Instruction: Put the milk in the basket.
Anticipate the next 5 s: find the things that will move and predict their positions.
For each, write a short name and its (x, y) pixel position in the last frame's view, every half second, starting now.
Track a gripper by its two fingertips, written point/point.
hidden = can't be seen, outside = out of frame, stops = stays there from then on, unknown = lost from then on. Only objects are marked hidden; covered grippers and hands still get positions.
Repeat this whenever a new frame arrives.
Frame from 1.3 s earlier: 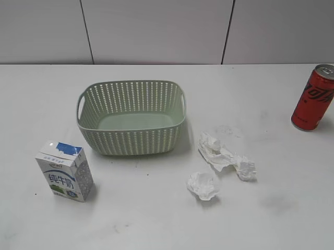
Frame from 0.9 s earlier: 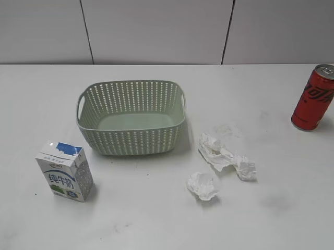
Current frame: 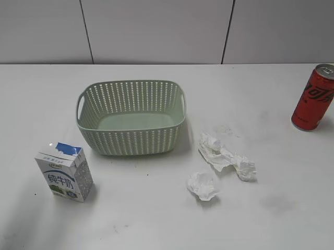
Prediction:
white and blue milk carton: (65, 171) (65, 171) (65, 171) (57, 161) (52, 134) (83, 58) (119, 92) (128, 109) stops
robot's left gripper: outside (44, 127)/(28, 159) (68, 140)/(54, 170) (67, 159)/(59, 174) (42, 124)/(32, 142) (78, 33)/(74, 49) (124, 90)/(122, 102) (128, 91)/(129, 112) (84, 41)/(103, 60) outside/(12, 31) outside

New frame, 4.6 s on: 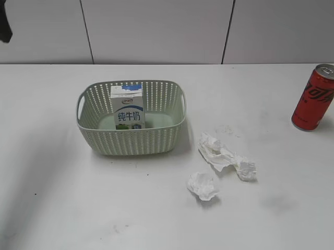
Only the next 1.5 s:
robot's left gripper: outside/(6, 38) outside outside outside

